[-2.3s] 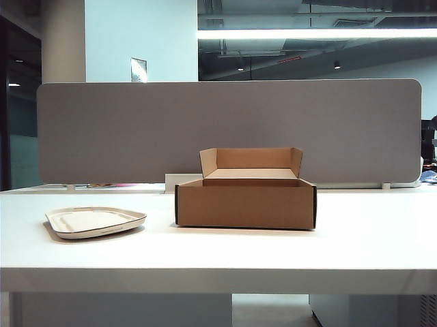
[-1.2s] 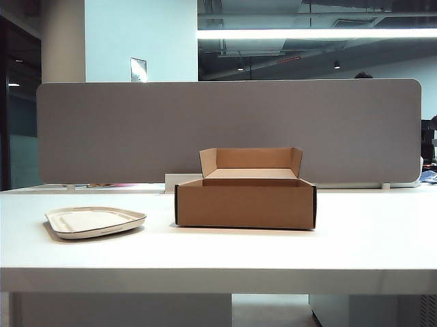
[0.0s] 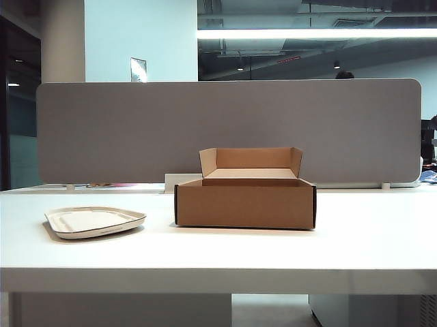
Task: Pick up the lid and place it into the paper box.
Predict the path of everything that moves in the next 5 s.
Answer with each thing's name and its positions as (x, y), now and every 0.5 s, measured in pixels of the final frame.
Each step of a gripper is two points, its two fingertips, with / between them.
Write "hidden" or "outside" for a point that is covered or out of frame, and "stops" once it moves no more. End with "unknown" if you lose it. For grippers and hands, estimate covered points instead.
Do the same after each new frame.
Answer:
cream rounded square lid: (96, 222) (96, 222) (96, 222) (96, 222) (96, 222) (101, 220) (112, 215) (128, 221) (128, 220) (131, 220) (140, 219)
brown cardboard box: (247, 191) (247, 191) (247, 191) (247, 191) (247, 191) (247, 191) (247, 191) (247, 191) (247, 191) (249, 191) (258, 190)
robot's left gripper: outside (42, 124)/(47, 123) (52, 197)/(63, 193) (37, 220)/(58, 213) (42, 234)/(62, 227) (47, 232)/(65, 225) (71, 223)/(74, 222) (93, 145)/(95, 144) (60, 206)/(83, 194) (74, 236)/(103, 222) (95, 232)/(102, 229)

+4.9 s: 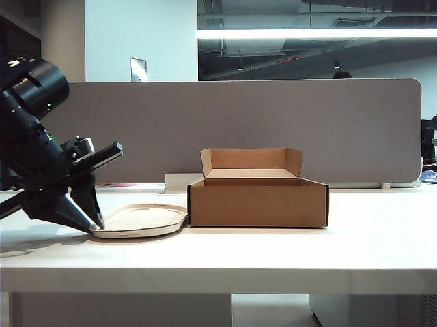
cream rounded square lid: (139, 220) (145, 216) (147, 217) (148, 220) (148, 220) (147, 220) (139, 221) (128, 222) (116, 220) (121, 201) (123, 211)
brown cardboard box: (257, 190) (267, 190) (271, 190) stops
robot's left gripper: (92, 233)/(103, 228) (97, 231)/(99, 230) (112, 147)/(114, 145) (123, 171)/(131, 167) (146, 194)/(160, 201) (140, 222)/(153, 232) (145, 230)/(151, 235) (151, 228)/(153, 229) (142, 220)/(143, 221) (149, 179)/(150, 180) (157, 147)/(159, 148)

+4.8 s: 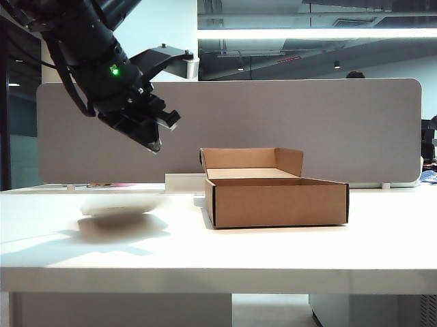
cream rounded square lid: (121, 205) (128, 220) (128, 220) (128, 220) (117, 219) (132, 178) (192, 157) (197, 160) (168, 222) stops
robot's left gripper: (157, 148)/(158, 149) (156, 155)/(158, 156) (138, 221)/(150, 233) (145, 222)/(155, 234) (139, 226)/(141, 228) (149, 166)/(151, 167) (221, 121)/(223, 122) (242, 89)/(244, 90) (198, 125)/(207, 131) (114, 168)/(133, 170) (93, 196)/(118, 191)

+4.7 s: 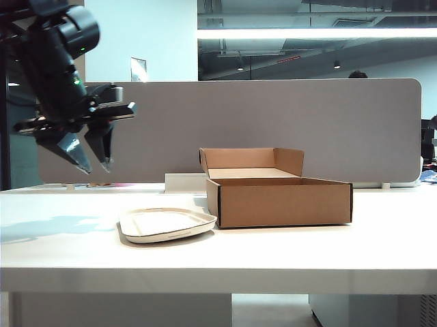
cream rounded square lid: (167, 225) (167, 225) (172, 225) (170, 220) (143, 201) (168, 158) (213, 146) (253, 157) (261, 178) (256, 190) (255, 191)
robot's left gripper: (91, 172)/(110, 170) (101, 211)/(126, 206) (131, 220)/(144, 215) (139, 218)/(142, 217) (125, 173)/(128, 172) (135, 146)/(137, 145) (182, 97)/(184, 96) (223, 124)/(226, 123) (230, 151)/(232, 150) (228, 156)/(243, 151) (200, 80)/(202, 79)

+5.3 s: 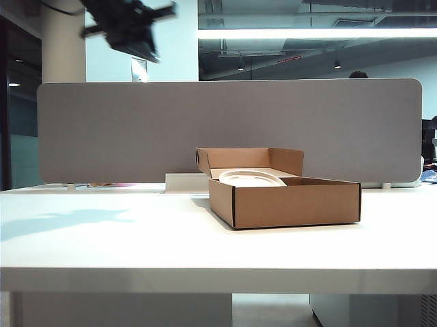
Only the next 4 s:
robot's left gripper: (153, 59)/(155, 59) (64, 58)/(67, 58) (7, 89)/(9, 88) outside outside outside outside outside outside

